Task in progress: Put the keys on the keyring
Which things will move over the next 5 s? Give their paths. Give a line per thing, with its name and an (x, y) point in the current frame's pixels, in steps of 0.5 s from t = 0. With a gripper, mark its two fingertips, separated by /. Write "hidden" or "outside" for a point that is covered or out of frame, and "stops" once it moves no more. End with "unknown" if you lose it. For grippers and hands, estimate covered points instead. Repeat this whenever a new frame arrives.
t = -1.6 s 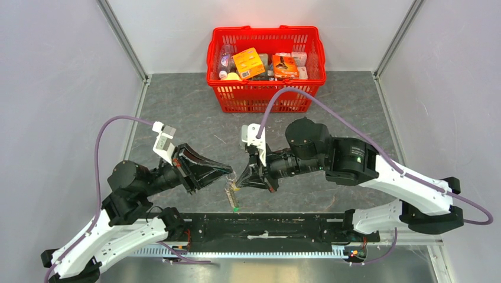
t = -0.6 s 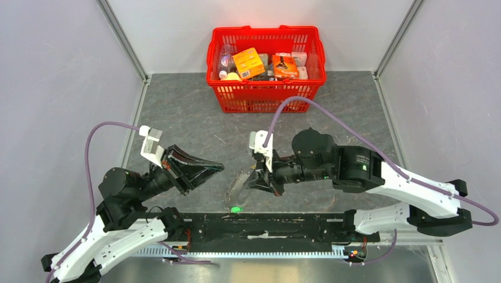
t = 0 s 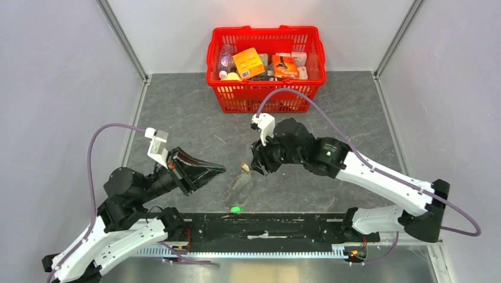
robot's left gripper: (225, 167)/(225, 167) (218, 171)/(218, 171) (218, 174)/(218, 174) (216, 176)/(216, 177) (217, 177)/(217, 178) (217, 179)/(218, 180) stops
robot's right gripper: (250, 166)/(257, 159) (250, 170)/(262, 168) (243, 167)/(253, 170) (246, 169)/(255, 172) (251, 167)/(258, 164) (254, 177)/(259, 169) (253, 175)/(256, 168) (251, 174)/(254, 168) (251, 174)/(253, 170) stops

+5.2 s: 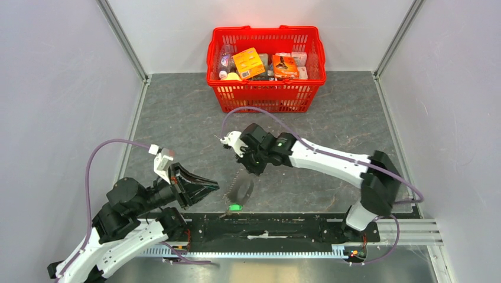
large metal keyring plate: (240, 188) (246, 174) (253, 186) (250, 197) (244, 209) (247, 209) stops
key with green tag: (233, 210) (253, 183) (261, 189) (255, 202) (230, 221) (239, 220) (243, 213) (243, 218) (245, 218) (247, 215) (244, 213)
key with yellow tag: hidden (247, 166) (248, 175) (248, 179) (246, 189) (246, 191) (246, 189) (245, 192) (243, 195) stops
robot's left gripper: (219, 184)/(219, 185) (221, 187)/(221, 188) (234, 187)/(234, 189) (243, 185)/(243, 188) (244, 184)/(244, 188) (245, 184)/(245, 187) (245, 185)/(245, 189) (245, 189)/(245, 189) (246, 190)/(246, 190) (244, 193)/(244, 193) (243, 195)/(243, 195)
robot's right gripper: (249, 170)/(249, 170) (249, 169)/(249, 169) (251, 179)/(251, 179) (249, 186)/(249, 186) (248, 194)/(248, 194) (248, 194)/(248, 194) (247, 191)/(247, 191) (247, 191)/(247, 191) (248, 193)/(248, 192) (254, 186)/(255, 179) (256, 189)/(258, 182)

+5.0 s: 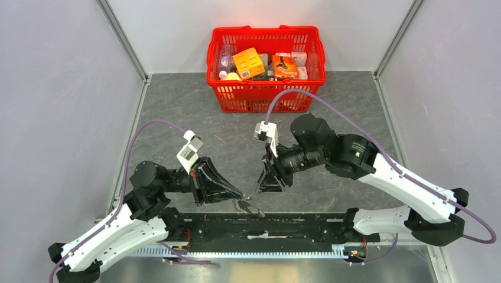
large metal keyring plate: (248, 207) (250, 211) (253, 208) (254, 199) (247, 199) (241, 199) (249, 199) (261, 204) stops
key with green tag: (244, 213) (247, 223) (247, 220) (250, 206) (242, 209) (231, 209) (243, 211) stops
key with yellow tag: (246, 198) (252, 199) (253, 195) (251, 189) (249, 186) (247, 185) (257, 189) (282, 197) (290, 197) stops
robot's left gripper: (243, 195)/(243, 195) (246, 193)/(246, 193) (249, 190)/(249, 190) (248, 184)/(248, 184) (248, 178)/(248, 178) (247, 175)/(247, 175) (247, 175)/(247, 175) (244, 176)/(244, 176) (239, 180)/(239, 180) (244, 180)/(244, 182) (238, 172)/(244, 182)
robot's right gripper: (256, 190)/(258, 183) (259, 191)/(259, 182) (262, 182)/(264, 173) (266, 196)/(267, 183) (258, 202)/(259, 188) (250, 204)/(252, 190) (249, 192)/(253, 178) (258, 174)/(265, 159) (267, 179)/(281, 162) (278, 166)/(299, 156) (283, 162)/(305, 156)

